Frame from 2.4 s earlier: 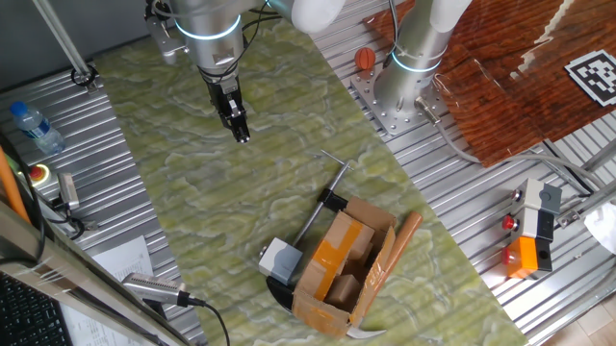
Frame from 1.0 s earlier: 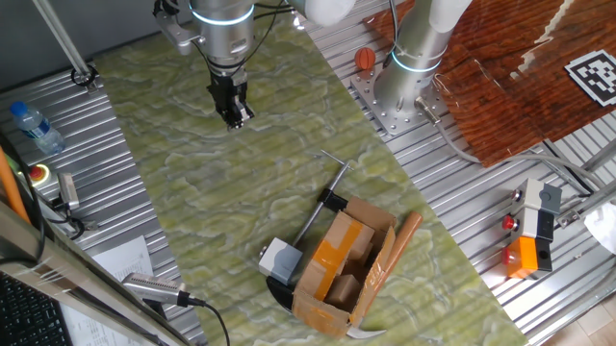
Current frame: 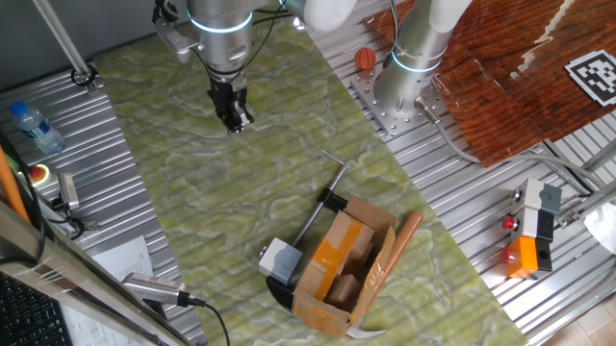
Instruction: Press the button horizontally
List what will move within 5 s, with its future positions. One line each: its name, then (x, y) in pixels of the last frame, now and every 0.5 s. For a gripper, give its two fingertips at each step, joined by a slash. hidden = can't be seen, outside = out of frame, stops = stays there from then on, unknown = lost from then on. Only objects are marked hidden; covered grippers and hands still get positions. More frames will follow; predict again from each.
gripper: (232, 134)/(232, 134) (231, 136)/(231, 136) (223, 146)/(223, 146) (227, 159)/(227, 159) (229, 172)/(229, 172) (223, 191)/(223, 191) (219, 204)/(219, 204) (220, 205)/(220, 205) (225, 210)/(225, 210) (237, 215)/(237, 215) (237, 216)/(237, 216)

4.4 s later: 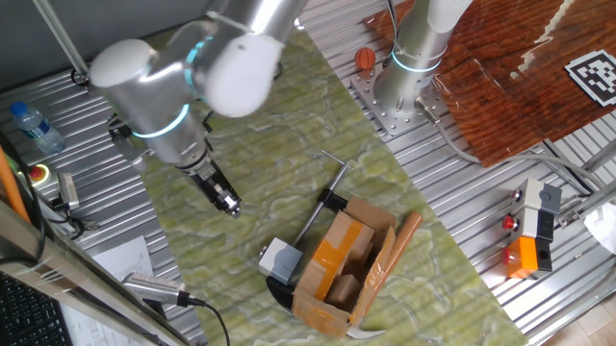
gripper: (236, 215)/(236, 215) (237, 216)/(237, 216) (237, 215)/(232, 212) (242, 221)/(237, 220) (255, 235)/(247, 232) (259, 243)/(246, 237) (256, 245)/(243, 239) (253, 244)/(240, 237) (250, 242)/(238, 236) stops

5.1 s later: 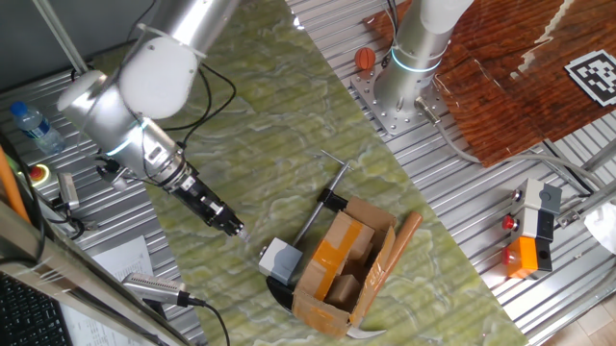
gripper: (248, 239)/(236, 234) (259, 229)/(247, 226) (264, 235)/(252, 232) (268, 239)/(257, 237) (267, 248)/(256, 245) (268, 248)/(258, 246) (270, 250)/(260, 248) stops

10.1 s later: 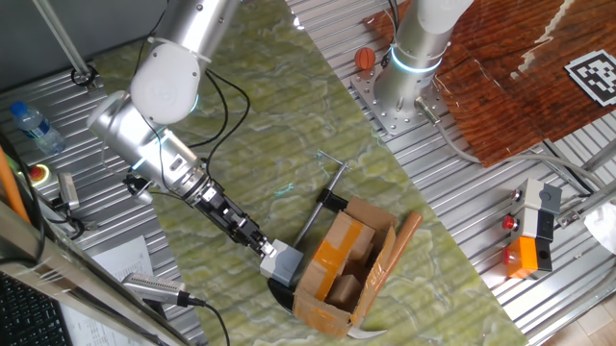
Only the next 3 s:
gripper: (276, 253)/(266, 252) (270, 246)/(258, 243) (261, 236)/(252, 232) (249, 221)/(248, 220) (233, 197)/(233, 197) (228, 188)/(228, 188) (222, 183)/(222, 183)

